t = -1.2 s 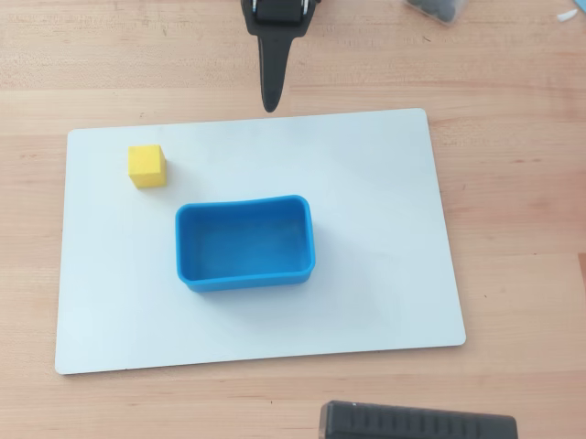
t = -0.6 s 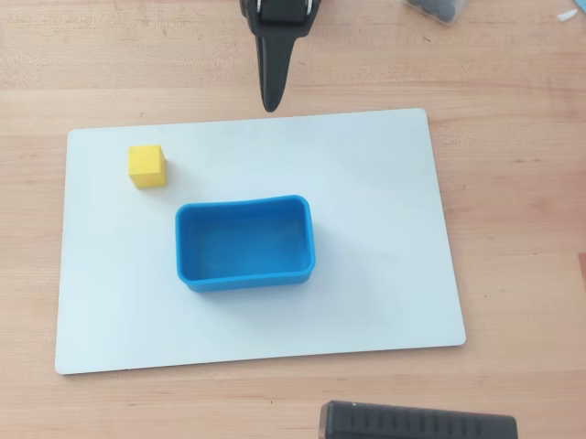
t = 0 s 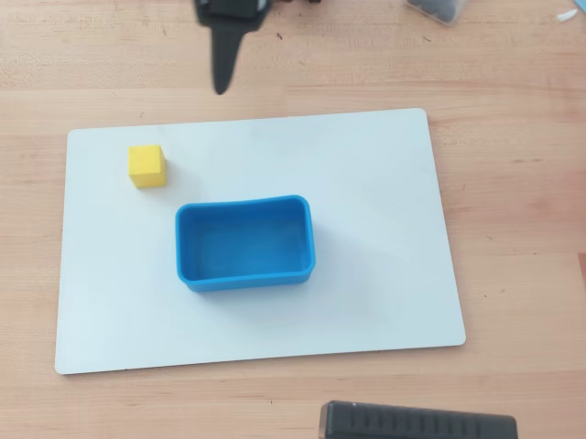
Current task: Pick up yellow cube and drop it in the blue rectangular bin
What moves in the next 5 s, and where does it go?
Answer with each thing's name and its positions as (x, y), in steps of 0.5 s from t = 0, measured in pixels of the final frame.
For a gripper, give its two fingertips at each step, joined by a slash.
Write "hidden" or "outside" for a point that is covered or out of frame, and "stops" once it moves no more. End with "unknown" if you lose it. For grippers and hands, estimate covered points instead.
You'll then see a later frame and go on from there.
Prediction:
yellow cube: (147, 166) (147, 166) (147, 166) (147, 166) (147, 166) (155, 165) (185, 171) (217, 189) (230, 223) (244, 253) (239, 256)
gripper: (222, 102)/(222, 102) (165, 128)/(165, 128) (147, 149)/(147, 149) (144, 162)/(150, 137) (144, 164)/(151, 137) (152, 168)/(155, 151) (194, 176)/(197, 157) (220, 194)/(223, 175) (231, 225)/(233, 207) (238, 226)/(240, 203) (244, 149)/(244, 149)

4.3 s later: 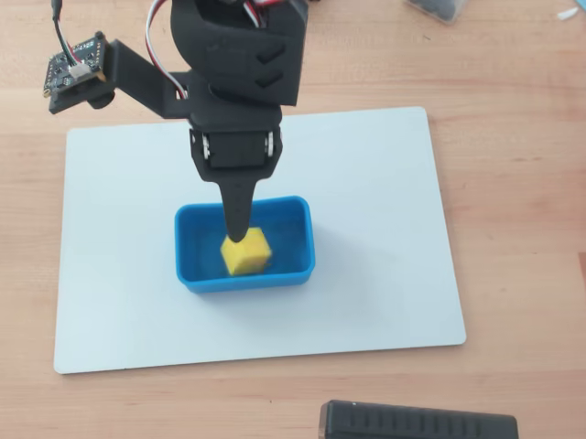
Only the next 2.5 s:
yellow cube: (245, 252) (240, 255) (235, 259) stops
gripper: (237, 226)/(239, 204) (240, 181)/(241, 176) (251, 132)/(251, 131) (268, 122)/(268, 122) stops

